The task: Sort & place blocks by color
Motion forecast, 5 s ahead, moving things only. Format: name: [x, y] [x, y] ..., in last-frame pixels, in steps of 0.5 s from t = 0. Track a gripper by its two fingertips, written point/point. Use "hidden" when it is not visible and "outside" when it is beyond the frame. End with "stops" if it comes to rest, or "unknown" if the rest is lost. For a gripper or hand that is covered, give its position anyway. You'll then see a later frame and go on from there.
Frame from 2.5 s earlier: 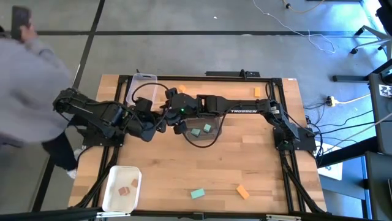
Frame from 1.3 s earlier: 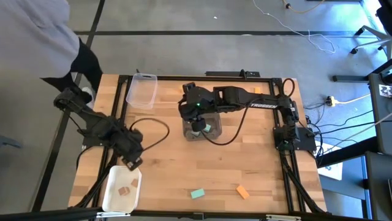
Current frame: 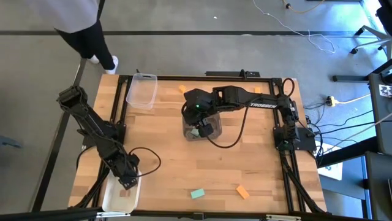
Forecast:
robot's left gripper: [122, 179]/[125, 182] [122, 179]/[127, 186] [121, 166]/[127, 173] [128, 142]/[136, 149] [162, 138]/[165, 146] [182, 153]/[184, 161] [195, 181]/[196, 192] [198, 190]/[199, 200] [196, 189]/[198, 199] [198, 188]/[199, 193] [195, 156]/[197, 161]
robot's right gripper: [188, 123]/[184, 113] [190, 123]/[186, 113] [208, 115]/[206, 106] [216, 110]/[219, 102] [221, 120]/[222, 112] [250, 135]/[247, 125] [257, 148]/[252, 139] [253, 149]/[249, 140] stops

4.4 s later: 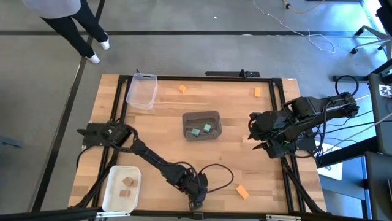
robot's left gripper: [197, 189]/[199, 194] [197, 165]/[199, 170] [195, 124]/[197, 129] [200, 119]/[201, 123] [200, 122]/[201, 126] [204, 117]/[206, 125] [188, 93]/[194, 100] [183, 81]/[189, 84] [181, 84]/[187, 88] [181, 85]/[186, 89] [181, 88]/[184, 91]
robot's right gripper: [253, 149]/[249, 140] [254, 149]/[249, 140] [251, 145]/[247, 135] [248, 143]/[246, 133] [248, 143]/[246, 133] [248, 143]/[246, 133] [247, 142]/[247, 132] [244, 139]/[244, 130] [243, 135]/[244, 126] [242, 131]/[243, 122] [241, 126]/[243, 117]

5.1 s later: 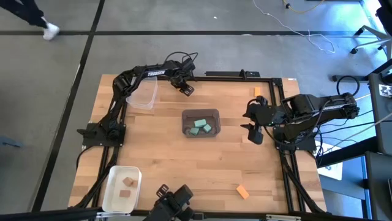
robot's left gripper: [181, 88]/[184, 91] [177, 85]/[180, 88] [158, 78]/[162, 80] [149, 85]/[153, 86] [147, 88]/[151, 89] [146, 87]/[152, 88] [157, 80]/[163, 82] [165, 83]/[171, 85] [169, 89]/[174, 93] [168, 88]/[173, 93] [166, 85]/[172, 89]
robot's right gripper: [241, 126]/[243, 117] [240, 119]/[244, 110] [240, 119]/[244, 110] [240, 119]/[244, 110] [240, 119]/[244, 110] [240, 119]/[244, 110] [246, 112]/[252, 106] [256, 91]/[264, 89] [252, 89]/[260, 88] stops

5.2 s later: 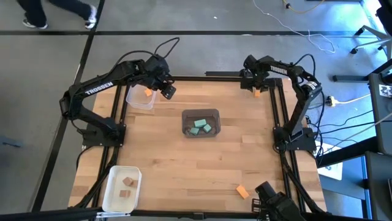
orange rectangular block: [257, 92] [254, 89] [250, 90] [239, 95] [238, 94] [238, 94] [239, 94] hidden hidden [219, 80] [206, 79]
robot's right gripper: [253, 92]/[260, 92] [252, 90]/[259, 91] [244, 92]/[251, 93] [234, 97]/[240, 96] [235, 92]/[242, 90] [233, 95]/[240, 94] [236, 98]/[242, 97] [236, 98]/[242, 96] [237, 97]/[241, 96] [229, 88]/[232, 86] [212, 83]/[214, 79]

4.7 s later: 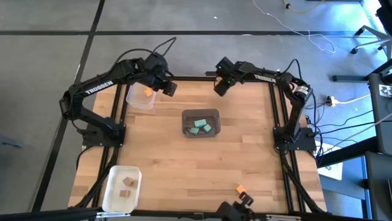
orange rectangular block: [219, 80] [198, 78] [194, 79] [189, 80] [185, 80] [185, 80] hidden hidden hidden [140, 97] [141, 100]
robot's left gripper: [167, 87]/[173, 90] [175, 82]/[180, 83] [180, 82]/[184, 83] [180, 79]/[184, 80] [182, 81]/[185, 83] [185, 81]/[186, 82] [183, 82]/[184, 83] [160, 78]/[162, 79] [140, 90]/[142, 90] [141, 98]/[142, 99] [138, 98]/[142, 99]
robot's right gripper: [223, 85]/[226, 82] [205, 84]/[207, 79] [192, 85]/[194, 80] [189, 87]/[191, 81] [188, 87]/[190, 82] [189, 87]/[191, 81] [188, 89]/[191, 81] [197, 85]/[201, 75] [206, 83]/[210, 74] stops

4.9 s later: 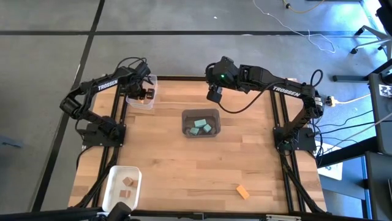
robot's left gripper: [139, 99]/[142, 99] [139, 96]/[143, 96] [144, 97]/[148, 97] [153, 88]/[156, 89] [159, 99]/[162, 102] [162, 116]/[163, 120] [162, 124]/[161, 128] stops
robot's right gripper: [207, 82]/[211, 73] [214, 84]/[218, 76] [230, 86]/[235, 78] [249, 111]/[253, 103] [260, 151]/[259, 143] [250, 172]/[249, 164] [246, 193]/[247, 185] [242, 197]/[244, 189] [241, 194]/[246, 188] stops

